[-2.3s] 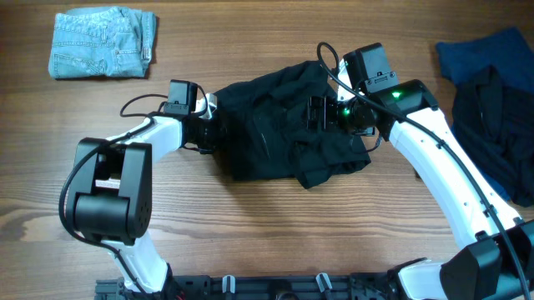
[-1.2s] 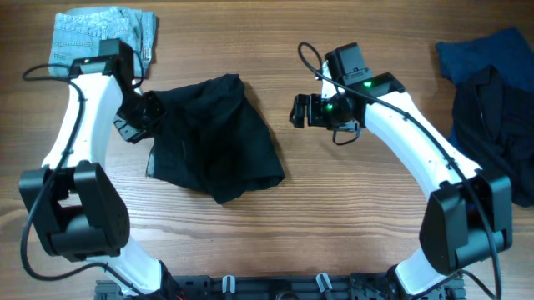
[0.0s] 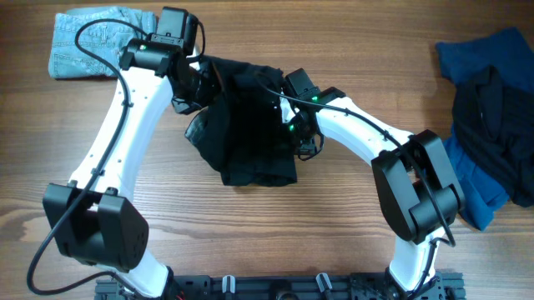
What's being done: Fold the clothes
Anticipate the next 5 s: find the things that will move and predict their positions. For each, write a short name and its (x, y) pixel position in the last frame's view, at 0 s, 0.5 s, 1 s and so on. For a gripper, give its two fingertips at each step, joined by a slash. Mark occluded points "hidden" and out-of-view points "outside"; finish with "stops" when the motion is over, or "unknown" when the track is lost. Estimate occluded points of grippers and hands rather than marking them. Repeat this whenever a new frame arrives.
black shorts: (246, 123) (250, 125) (261, 130) (274, 136) (283, 139) (288, 140) (290, 138) (302, 142) (299, 142) (290, 140) (281, 138)
robot's left gripper: (214, 97)/(214, 97) (229, 94)/(229, 94) (236, 104)/(236, 104) (253, 110)/(253, 110) (263, 118)/(263, 118) (268, 124)/(268, 124) (282, 125)/(285, 124) (291, 137)/(314, 131) (273, 108)/(309, 101) (150, 100)/(193, 72) (95, 122)/(130, 84)
robot's right gripper: (257, 149)/(290, 151) (248, 153)/(281, 155) (273, 124)/(305, 134) (282, 120)/(315, 130) (297, 116)/(329, 129) (308, 113)/(339, 128) (326, 109)/(354, 127) (325, 113)/(355, 130) (326, 115)/(355, 131) (301, 123)/(338, 131) (243, 159)/(284, 159)

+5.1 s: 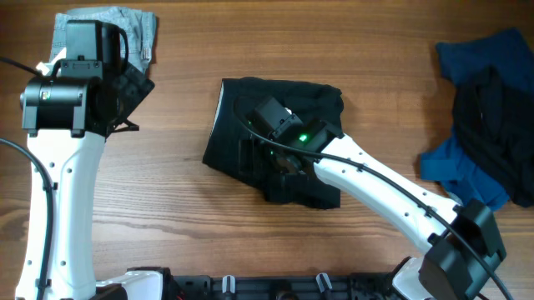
black shorts: (279, 137) (279, 137) (279, 137) (279, 137) (279, 137) (278, 137) (279, 138) (281, 139) (285, 139) (295, 138) (301, 138)
robot's left gripper: (95, 124)/(131, 86) (107, 125)/(143, 90) (131, 121)/(169, 96) (117, 127)/(154, 100) (144, 122)/(182, 100) (203, 142)/(239, 130) (208, 157)/(243, 144) (209, 159)/(243, 146) (209, 159)/(243, 146) (205, 158)/(237, 142) (180, 160)/(208, 137)
robot's right gripper: (245, 160)/(286, 160) (239, 157)/(279, 155) (230, 150)/(269, 149) (277, 137)/(315, 144) (278, 149)/(310, 154) (291, 151)/(299, 153) (303, 152)/(303, 152) (349, 149)/(349, 149) (364, 144)/(365, 144) (396, 137)/(398, 138) (394, 118)/(423, 131)

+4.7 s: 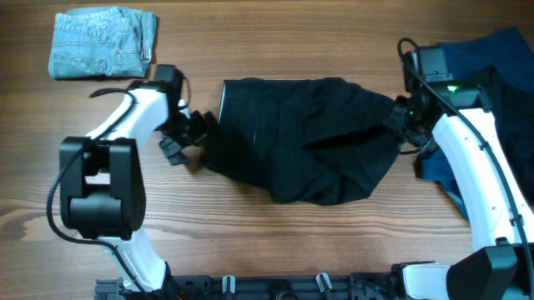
robot's left gripper: (189, 159)/(219, 138) (180, 160)/(208, 137) stops
robot's right gripper: (399, 125)/(416, 134) (376, 117)/(406, 128) (311, 138)/(341, 136) (325, 149)/(352, 146) (324, 145)/(350, 140) (330, 151)/(343, 148) (366, 152)/(367, 152) (410, 154)/(413, 155) (405, 139)/(448, 155) (364, 118)/(365, 118) (349, 139)/(350, 139)

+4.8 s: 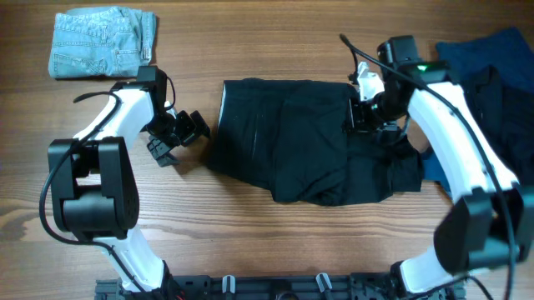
black shorts: (309, 142) (310, 142) (312, 142) (312, 142) (312, 142) (312, 142) (313, 142) (315, 141) (320, 139) (330, 141) (330, 141)
robot's left gripper: (179, 160)/(208, 138) (179, 160)/(208, 138) (178, 160)/(208, 138) (178, 159)/(208, 138) (178, 161)/(208, 139) (178, 160)/(208, 138) (178, 159)/(208, 138) (178, 159)/(208, 138) (178, 159)/(208, 138) (183, 159)/(214, 139) (230, 124)/(254, 121)
robot's right gripper: (346, 130)/(346, 130) (370, 139)/(373, 139) (421, 149)/(421, 149) (346, 120)/(365, 121) (281, 147)/(312, 145) (276, 161)/(304, 159) (298, 161)/(298, 161) (362, 144)/(363, 144) (427, 149)/(427, 149) (419, 149)/(460, 159) (348, 108)/(379, 113)

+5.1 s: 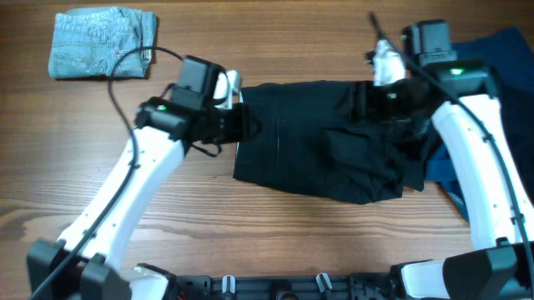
black shorts: (330, 141) (330, 141) (330, 141) (330, 141) (331, 141) (332, 142) (332, 142) (327, 141) (310, 139) (275, 136) (247, 133)
robot's left gripper: (244, 128)/(258, 126) (269, 146)/(269, 146) (267, 153)/(269, 153) (239, 142)/(240, 141) (227, 140)/(228, 139) (218, 142)/(218, 142) (274, 134)/(274, 134) (274, 149)/(274, 149) (237, 137)/(237, 137) (193, 135)/(193, 135) (184, 136)/(184, 136)
robot's right gripper: (336, 110)/(355, 111) (309, 124)/(309, 125) (301, 147)/(301, 147) (318, 144)/(319, 144) (353, 154)/(354, 154) (394, 156)/(395, 156) (387, 155)/(388, 155) (382, 155)/(382, 155) (382, 155)/(382, 155) (390, 147)/(391, 147) (294, 104)/(294, 104)

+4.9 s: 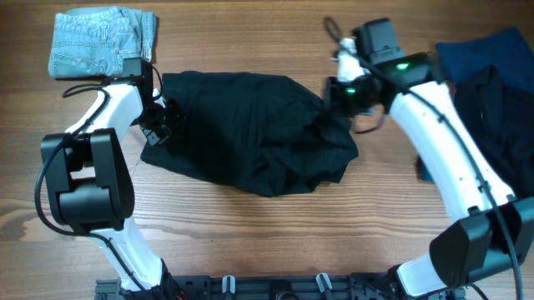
black shorts: (247, 133) (247, 133) (247, 133) (249, 133) (238, 134) (234, 135) (234, 135) (239, 138) (255, 145) (260, 145) (260, 145)
robot's left gripper: (184, 136)/(184, 136) (184, 136)/(184, 136) (184, 136)/(184, 136) (183, 136)/(184, 135) (169, 139)/(169, 138) (157, 145)/(162, 140) (157, 146)/(163, 141) (156, 147)/(163, 141) (144, 151)/(149, 147) (146, 152)/(150, 147) (178, 135)/(187, 128)
robot's right gripper: (322, 105)/(322, 105) (242, 142)/(242, 142) (289, 153)/(290, 153) (342, 164)/(342, 164) (358, 147)/(359, 147) (306, 174)/(335, 174) (314, 181)/(323, 182) (338, 194)/(338, 194) (372, 184)/(375, 185) (338, 154)/(371, 162) (320, 143)/(353, 146)

